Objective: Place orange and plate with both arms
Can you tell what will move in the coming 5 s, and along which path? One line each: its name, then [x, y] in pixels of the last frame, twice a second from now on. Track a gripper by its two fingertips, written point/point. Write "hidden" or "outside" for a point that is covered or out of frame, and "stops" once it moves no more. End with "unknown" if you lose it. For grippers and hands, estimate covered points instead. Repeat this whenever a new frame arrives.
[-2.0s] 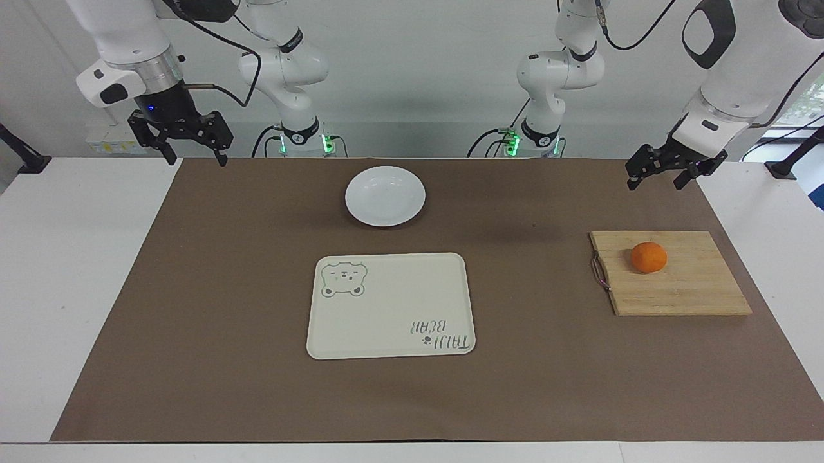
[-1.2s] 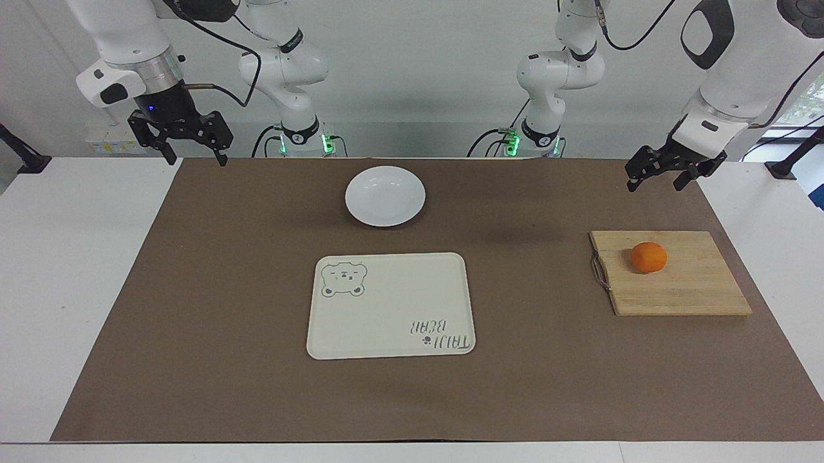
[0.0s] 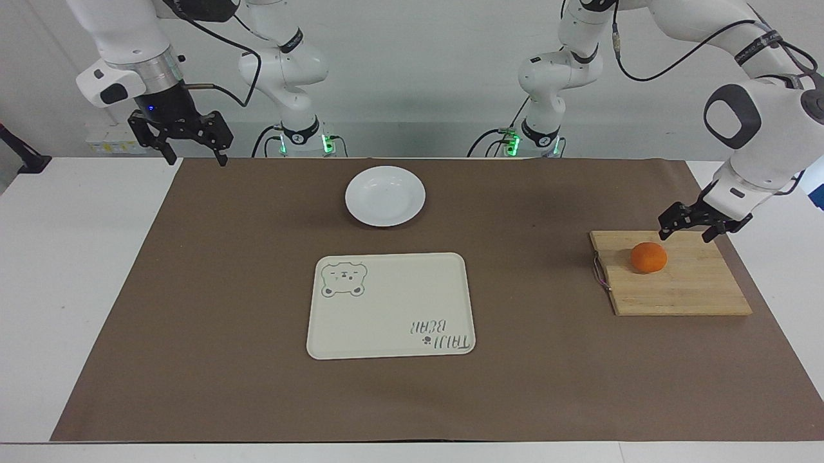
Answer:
orange: [648, 257] [648, 257] [648, 257] [648, 257] [657, 255] [659, 232] [647, 203] [616, 189] [570, 179] [510, 172] [433, 181]
robot's left gripper: [667, 237]/[707, 238] [656, 253]/[692, 254] [640, 256]/[673, 253] [638, 258]/[663, 256] [648, 257]/[674, 255] [642, 236]/[671, 231] [627, 195]/[658, 192] [606, 185]/[638, 193] [536, 170]/[564, 187] [463, 169]/[488, 185] [414, 177]/[433, 193]

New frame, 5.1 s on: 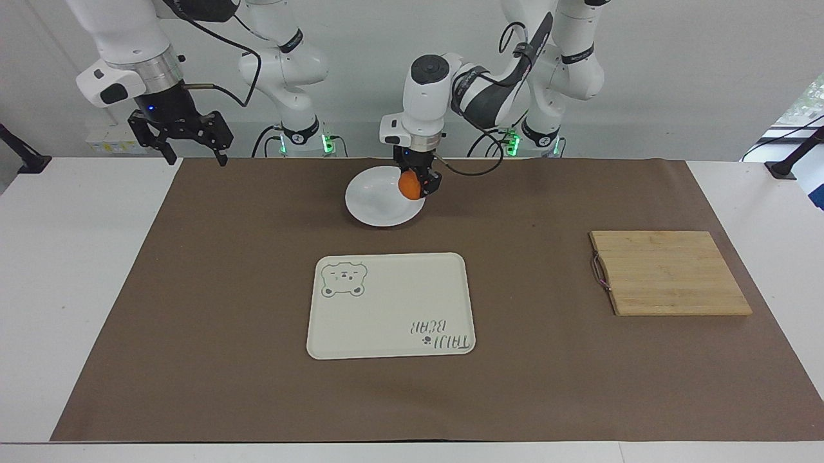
orange: [412, 185] [403, 192] [389, 199] [385, 206] stops
robot's left gripper: [406, 180]/[424, 196] [394, 191]/[410, 208] [380, 189]/[398, 208] [411, 197]/[438, 216] [465, 204]/[502, 219] [542, 207]/[586, 217] [632, 212]/[675, 211] [641, 196]/[684, 193] [639, 191]/[682, 188] stops
robot's right gripper: [175, 161]/[222, 162] [175, 161]/[222, 162] [175, 161]/[222, 162] [175, 161]/[222, 162] [174, 158]/[220, 160] [176, 154]/[221, 155] [239, 172]/[274, 165] [292, 193]/[317, 178] [319, 200]/[337, 185] [335, 203]/[350, 190] [349, 204]/[364, 193]

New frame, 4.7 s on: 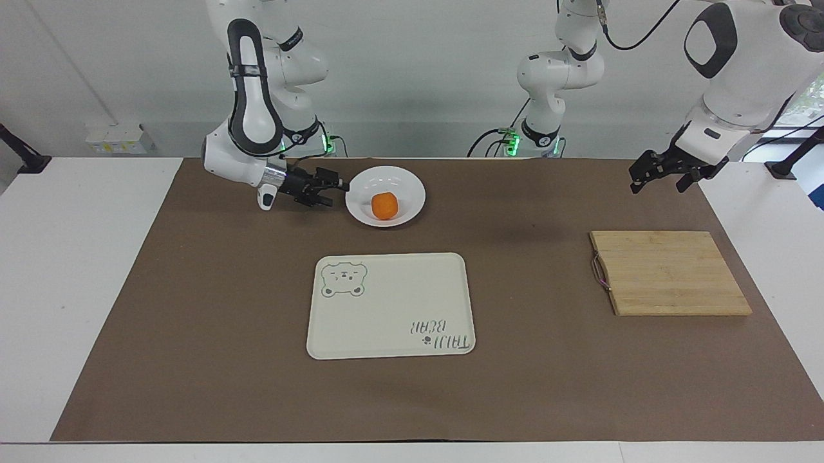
orange: [385, 206] [385, 206] [389, 208] [391, 210] [397, 214] [408, 230] [409, 272] [413, 305] stops
white plate: [385, 195] [385, 195] [387, 195] [390, 196] [391, 205] [392, 225] [393, 263] [394, 295] [398, 301] stops
robot's right gripper: [342, 204]/[357, 192] [350, 204]/[365, 192] [359, 202]/[366, 197] [362, 201]/[363, 201] [360, 213]/[361, 212] [361, 232]/[362, 231] [355, 269]/[356, 268] [360, 303]/[361, 303] [364, 303]/[365, 302] [364, 301]/[367, 299] [328, 296]/[351, 287]

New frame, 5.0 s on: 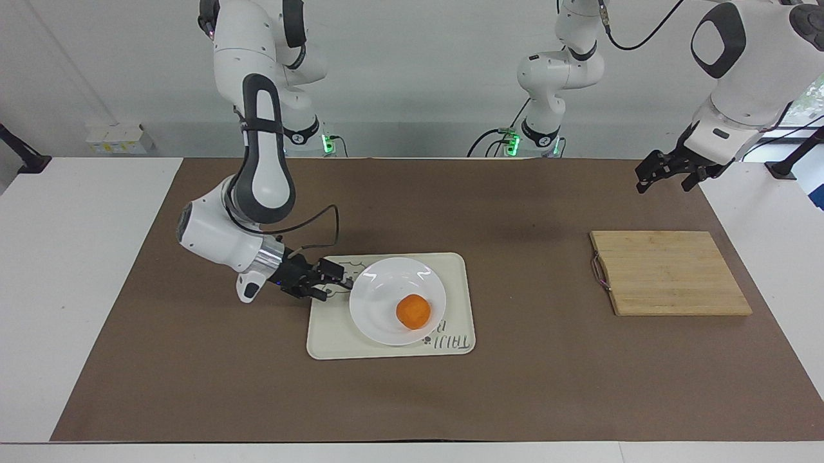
robot's right gripper: [329, 297]/[351, 287] [268, 274]/[303, 266] [207, 234]/[244, 231] [165, 209]/[207, 209] [171, 174]/[212, 180] [162, 144]/[205, 150] [157, 139]/[200, 143] [159, 144]/[206, 146] stops

